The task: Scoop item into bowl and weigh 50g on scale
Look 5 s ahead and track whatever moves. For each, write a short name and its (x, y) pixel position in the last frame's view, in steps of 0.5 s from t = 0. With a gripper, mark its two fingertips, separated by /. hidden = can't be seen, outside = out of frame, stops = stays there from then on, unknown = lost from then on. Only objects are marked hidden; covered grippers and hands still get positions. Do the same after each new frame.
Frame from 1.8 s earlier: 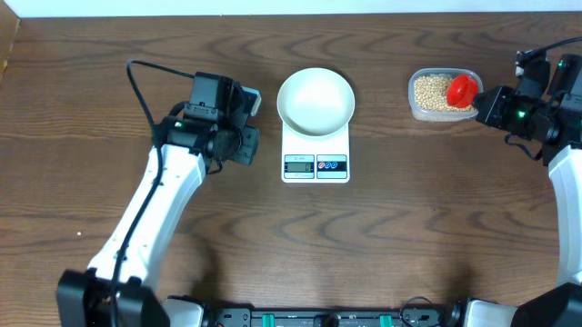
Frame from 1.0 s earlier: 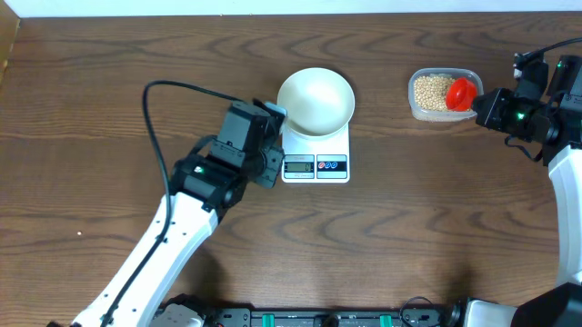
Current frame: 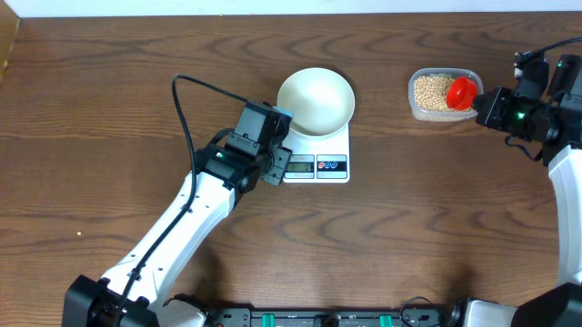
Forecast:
red scoop: (464, 94) (465, 94) (466, 95) (466, 95) (466, 95) (467, 96) (473, 101) (487, 94) (486, 82) (476, 82) (474, 79)
robot's left gripper: (260, 147)/(285, 158) (253, 144)/(292, 161) (253, 144)/(292, 161) (252, 133)/(294, 151) (249, 152)/(289, 169) stops
robot's right gripper: (476, 100)/(476, 100) (476, 100)/(476, 100) (477, 101)/(477, 101) (477, 102)/(477, 102) (477, 102)/(477, 102) (477, 102)/(477, 102) (480, 108)/(480, 108) (506, 94)/(506, 94) (492, 86)/(492, 86) (481, 81)/(481, 81) (480, 77)/(480, 77)

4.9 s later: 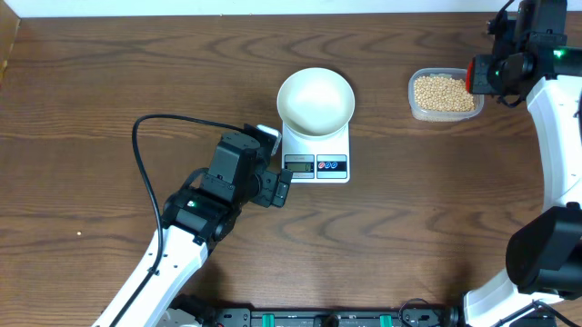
red scoop: (475, 79) (470, 80) (467, 82) (462, 94) (451, 96) (452, 97) (452, 98) (451, 98) (450, 97) (452, 95) (459, 94)
robot's right gripper: (481, 77)/(481, 77) (475, 80)/(475, 80) (474, 81)/(474, 81) (467, 92)/(467, 92) (448, 101)/(448, 101) (451, 101)/(451, 101) (465, 102)/(465, 102) (469, 106)/(469, 106) (462, 102)/(462, 102) (469, 102)/(469, 102) (479, 101)/(479, 101)

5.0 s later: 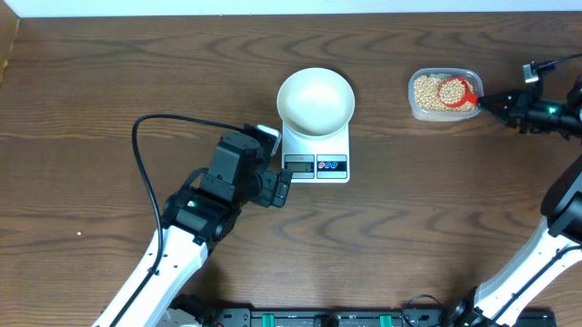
red scoop: (459, 94) (465, 85) (466, 78) (423, 68) (373, 64) (342, 74) (326, 96) (328, 96) (327, 97) (328, 94) (340, 82)
robot's right gripper: (479, 101)/(479, 101) (490, 96)/(490, 96) (488, 90)/(488, 90) (443, 77)/(443, 77) (392, 69)/(392, 69) (362, 79)/(362, 79) (342, 96)/(342, 96) (346, 95)/(346, 95) (337, 100)/(337, 100) (338, 98)/(338, 98) (356, 84)/(356, 84)

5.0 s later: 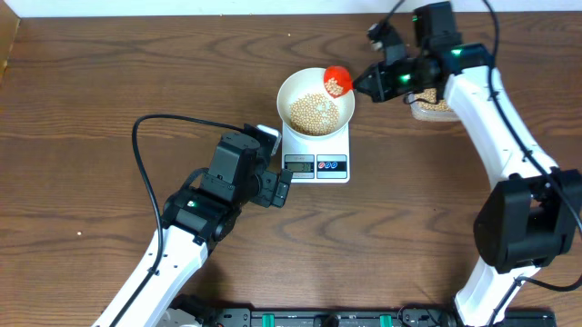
red scoop: (340, 82) (334, 85) (328, 90) (331, 89) (350, 73) (369, 58) (397, 57) (438, 79) (449, 92) (453, 95) (458, 87)
robot's right gripper: (356, 84)/(356, 84) (353, 85)/(353, 85) (341, 96)/(341, 96) (330, 102)/(330, 102) (329, 94)/(329, 94) (339, 72)/(339, 72) (436, 64)/(436, 64) (468, 83)/(468, 83) (455, 97)/(455, 97) (453, 98)/(453, 98) (470, 92)/(470, 92)

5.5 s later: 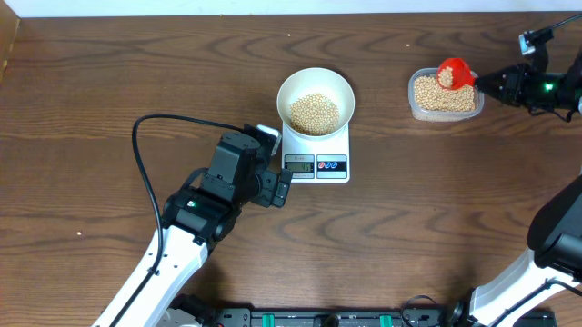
red scoop: (458, 75) (399, 66) (341, 75) (328, 86) (322, 87) (322, 87) (326, 83) (325, 82) (323, 82) (361, 66) (430, 69)
robot's right gripper: (475, 81)/(475, 81) (423, 69)/(423, 69) (360, 80)/(360, 80) (340, 90)/(340, 90) (332, 93)/(332, 93) (331, 93)/(331, 93) (339, 87)/(339, 87) (340, 85)/(340, 85) (340, 85)/(340, 85) (369, 71)/(369, 71) (463, 76)/(463, 76)

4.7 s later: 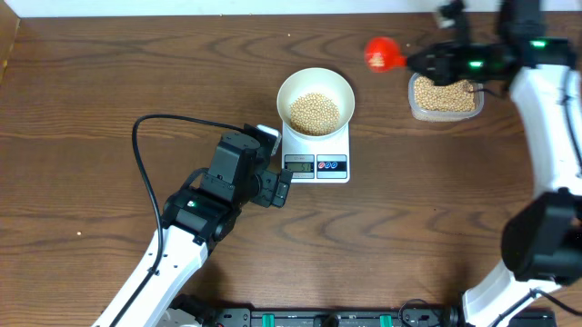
red scoop: (387, 55) (459, 78) hidden hidden (368, 52) (323, 82) (317, 88) (312, 93) stops
robot's right gripper: (413, 62)/(413, 62) (470, 85)/(470, 85) (468, 85)/(468, 85) (452, 71)/(452, 71) (362, 61)/(362, 61) (335, 91)/(335, 91) (325, 103)/(325, 103) (325, 100)/(325, 100) (319, 109)/(319, 109) (306, 118)/(306, 118) (319, 106)/(319, 106)

